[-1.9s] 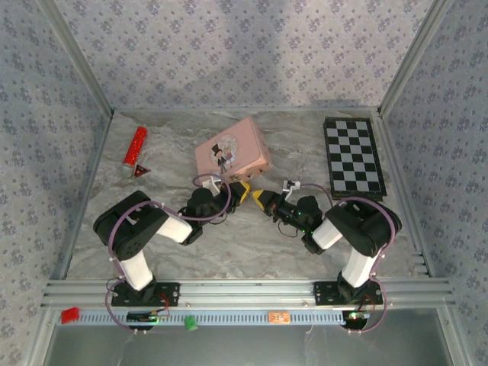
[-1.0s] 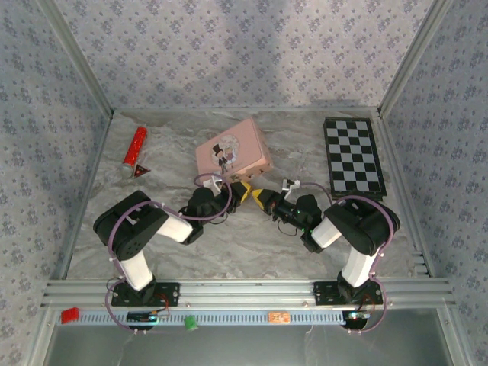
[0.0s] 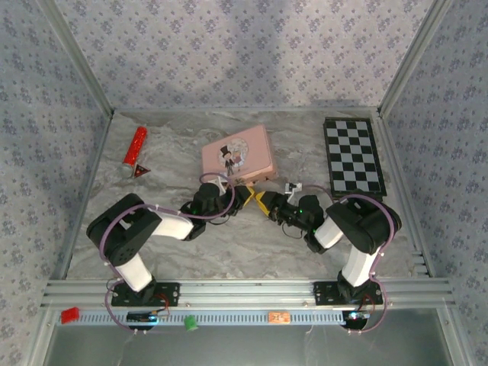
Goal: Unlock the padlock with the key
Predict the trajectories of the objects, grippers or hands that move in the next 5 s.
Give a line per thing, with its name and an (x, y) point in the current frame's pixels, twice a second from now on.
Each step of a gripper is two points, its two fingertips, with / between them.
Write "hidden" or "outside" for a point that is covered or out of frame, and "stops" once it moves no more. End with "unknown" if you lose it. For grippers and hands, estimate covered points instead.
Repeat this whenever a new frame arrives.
pink cartoon box: (239, 159) (240, 171) stops
brass padlock: (250, 186) (243, 197) stops
small metal key: (255, 194) (251, 206) stops
robot's left gripper: (252, 193)/(253, 191) (245, 203)/(247, 201) stops
robot's right gripper: (258, 196)/(259, 201) (260, 203)/(263, 207) (256, 209)/(260, 211) (253, 210)/(257, 213) (252, 204)/(258, 208) (251, 205)/(254, 207) (250, 207)/(252, 209) (253, 211)/(255, 212) (251, 212)/(255, 213) (251, 210)/(253, 210) (255, 206)/(261, 207)

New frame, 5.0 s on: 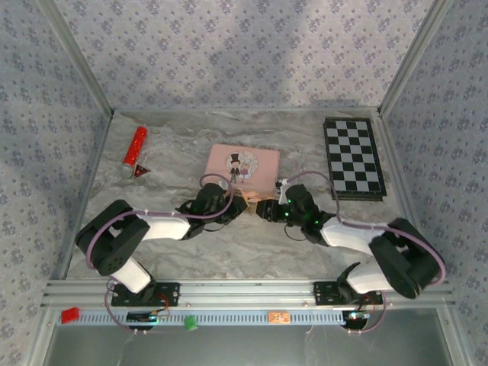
robot's left gripper: (246, 205)/(247, 204) (243, 205)/(245, 203) (242, 204)/(244, 203) (241, 206)/(243, 205) (241, 206)/(243, 205) (241, 206)/(242, 204) (241, 205)/(242, 204) (239, 208)/(242, 205) (233, 204)/(242, 196) (209, 195)/(219, 186) (186, 188)/(201, 180)
robot's right gripper: (256, 206)/(261, 207) (252, 227)/(258, 219) (246, 218)/(252, 209) (245, 213)/(249, 207) (245, 212)/(247, 210) (245, 211)/(246, 211) (244, 212)/(244, 212) (242, 215)/(242, 215) (243, 215)/(243, 215) (248, 214)/(248, 214) (261, 209)/(262, 209)

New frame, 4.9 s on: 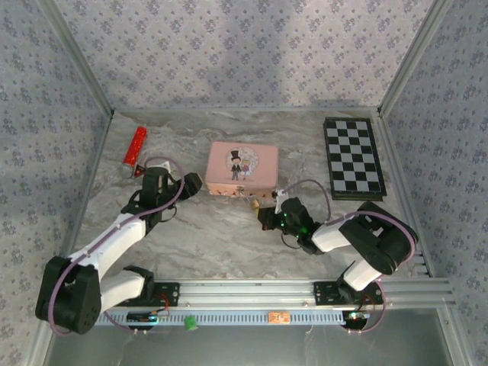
pink cartoon box: (242, 170) (246, 168) (250, 166) (251, 166) (251, 166) (252, 165) stops
brass padlock: (252, 202) (257, 200) (262, 201) (261, 201) (261, 201) (260, 201) (260, 201) (259, 200) (257, 200) (255, 199) (258, 196)
robot's left gripper: (184, 187)/(199, 179) (202, 182)/(215, 176) (215, 185)/(227, 180) (218, 187)/(230, 182) (225, 193)/(237, 188) (225, 193)/(237, 188) (224, 193)/(236, 188) (218, 192)/(230, 186) (211, 174)/(225, 169) (215, 177)/(227, 172) (218, 178)/(230, 172)
robot's right gripper: (259, 210)/(259, 210) (265, 207)/(265, 207) (267, 211)/(268, 211) (269, 203)/(275, 202) (266, 196)/(271, 196) (258, 193)/(263, 193) (255, 193)/(260, 193) (256, 192)/(257, 192) (256, 192)/(256, 192) (256, 191)/(256, 191) (262, 189)/(262, 189)

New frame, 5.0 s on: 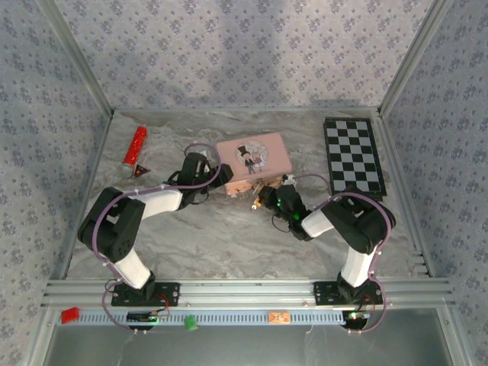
brass padlock: (258, 196) (265, 191) (273, 184) (282, 179) (297, 182) (309, 194) (314, 211) (315, 220) (311, 217) (306, 212) (303, 209)
small metal key: (254, 207) (257, 200) (263, 192) (272, 187) (289, 190) (305, 205) (314, 223) (315, 230) (311, 226) (307, 221) (304, 217)
robot's left gripper: (218, 178)/(230, 172) (224, 183)/(236, 176) (226, 183)/(239, 177) (226, 183)/(239, 177) (225, 184)/(239, 178) (202, 192)/(218, 191) (161, 193)/(182, 190) (158, 199)/(180, 194) (156, 201)/(179, 195) stops
robot's right gripper: (262, 189)/(262, 189) (269, 184)/(269, 184) (279, 179)/(279, 179) (284, 176)/(284, 177) (300, 174)/(300, 175) (311, 186)/(311, 186) (316, 209)/(316, 209) (317, 214)/(317, 214) (310, 208)/(310, 208) (303, 201)/(303, 201) (300, 198)/(304, 199)

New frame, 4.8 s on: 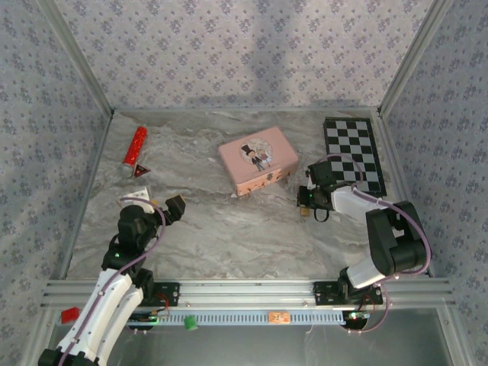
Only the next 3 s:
robot's left gripper: (157, 202)/(179, 196) (154, 201)/(177, 194) (136, 186)/(162, 175) (130, 183)/(158, 174) (134, 183)/(161, 181) (138, 180)/(164, 178) (137, 176)/(163, 174)
robot's right gripper: (301, 200)/(303, 200) (301, 192)/(306, 193) (308, 174)/(332, 173) (320, 175)/(348, 175) (320, 180)/(347, 179) (315, 178)/(341, 173) (325, 172)/(351, 173)

